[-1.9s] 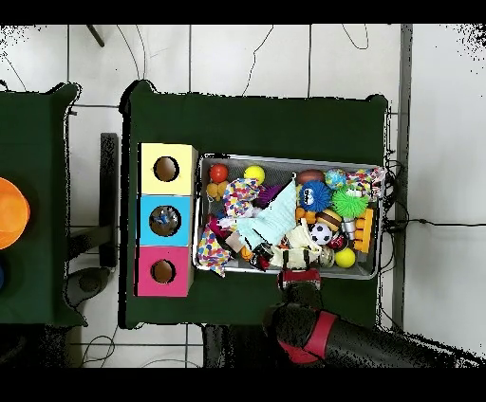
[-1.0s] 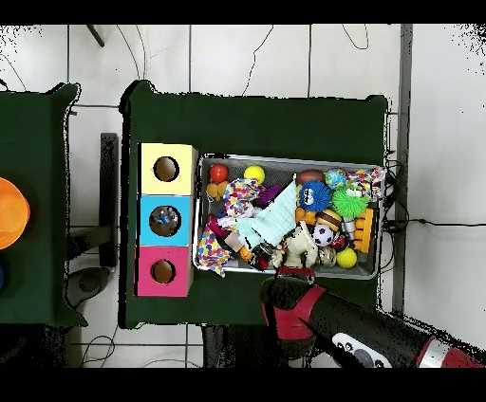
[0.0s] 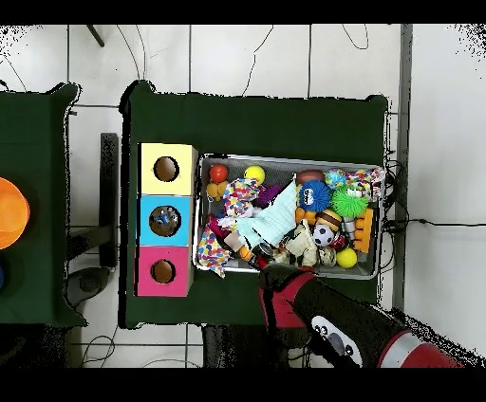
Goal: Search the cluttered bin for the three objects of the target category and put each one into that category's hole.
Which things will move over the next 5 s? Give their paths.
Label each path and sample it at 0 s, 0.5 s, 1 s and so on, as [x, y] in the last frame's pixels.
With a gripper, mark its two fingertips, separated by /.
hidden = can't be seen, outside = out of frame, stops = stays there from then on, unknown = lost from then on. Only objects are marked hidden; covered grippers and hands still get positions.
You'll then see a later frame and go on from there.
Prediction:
cream cloth: [297, 247] [298, 247] [306, 242] [326, 221] [336, 203] [331, 206] [332, 213] [327, 218] [318, 224] stops
gripper: [297, 255]/[297, 255] [295, 256]/[295, 256] [310, 250]/[310, 250] [334, 225]/[334, 225] [344, 212]/[344, 212] [336, 215]/[337, 215] [341, 218]/[341, 218] [329, 225]/[330, 225] [314, 239]/[330, 240] [313, 247]/[329, 248] [309, 261]/[324, 261]

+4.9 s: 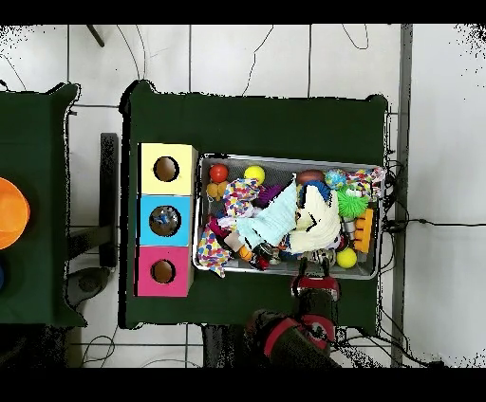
gripper: [309, 257]/[325, 257] [292, 272]/[307, 271] [270, 285]/[285, 282] [288, 294]/[304, 293] [289, 323]/[306, 325] [282, 313]/[298, 313] [289, 287]/[304, 287] [283, 268]/[299, 267] [268, 258]/[284, 257] [254, 248]/[270, 246] [242, 249]/[257, 247]

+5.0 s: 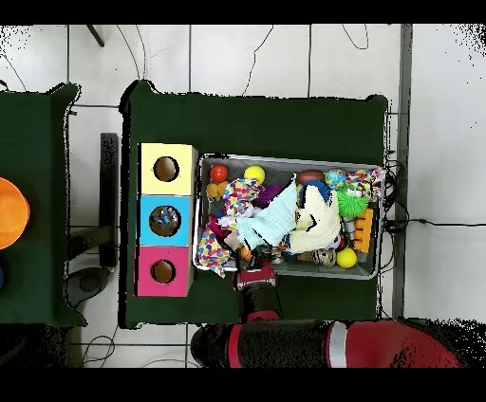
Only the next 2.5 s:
gripper: [242, 249]/[257, 247] [242, 237]/[257, 236] [243, 229]/[258, 229] [244, 225]/[258, 225] [248, 224]/[248, 224] [234, 224]/[249, 223]

